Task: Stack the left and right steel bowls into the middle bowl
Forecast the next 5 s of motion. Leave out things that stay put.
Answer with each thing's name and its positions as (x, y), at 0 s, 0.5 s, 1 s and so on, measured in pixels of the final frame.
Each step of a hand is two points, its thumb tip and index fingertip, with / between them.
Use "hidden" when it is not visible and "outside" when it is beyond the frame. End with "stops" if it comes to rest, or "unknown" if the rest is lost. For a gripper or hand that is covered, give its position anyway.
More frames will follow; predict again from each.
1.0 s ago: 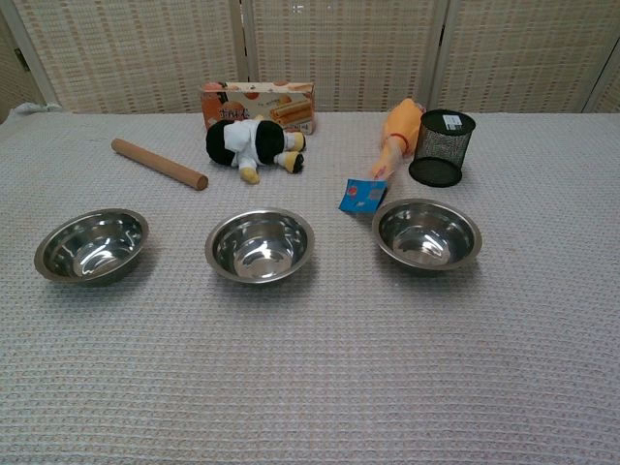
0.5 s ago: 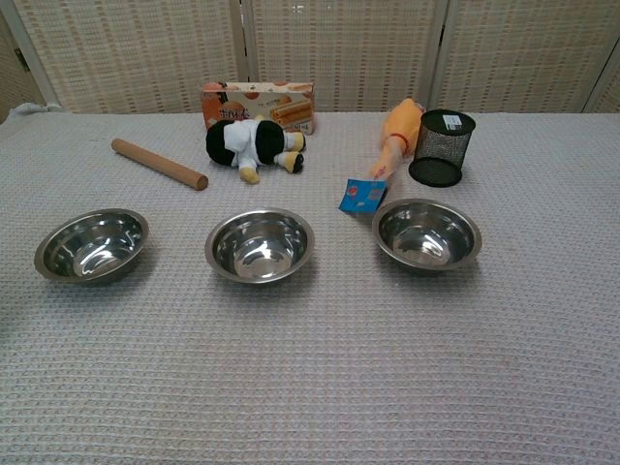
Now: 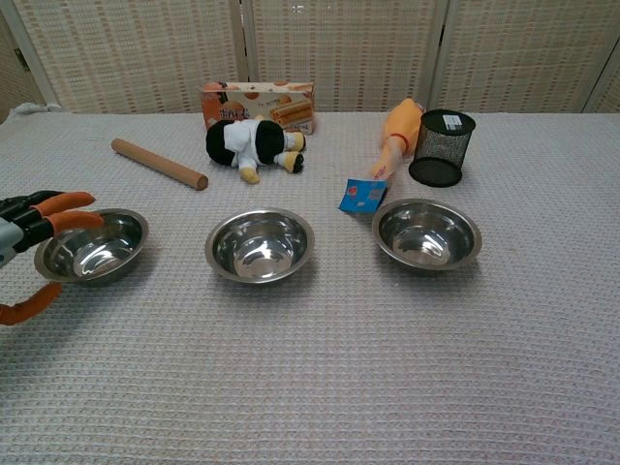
steel bowl: (92, 247) (92, 247) (101, 239) (110, 181) (209, 200) (262, 243) stops
steel bowl: (426, 235) (426, 235) (426, 235) (426, 235) (426, 235) (426, 235) (426, 235) (426, 235) (415, 236) (381, 217) (308, 196)
left robot hand: (59, 285)/(102, 222) (73, 288)/(88, 265) (75, 269)/(78, 259) (84, 210)/(87, 202) (177, 229)/(181, 221) (224, 259)/(237, 248) (170, 266)/(222, 191) outside outside outside outside
right robot hand: outside outside outside outside outside outside outside (534, 290)/(480, 214) (452, 285)/(429, 252) (411, 260)/(408, 250) (335, 240)/(334, 230)

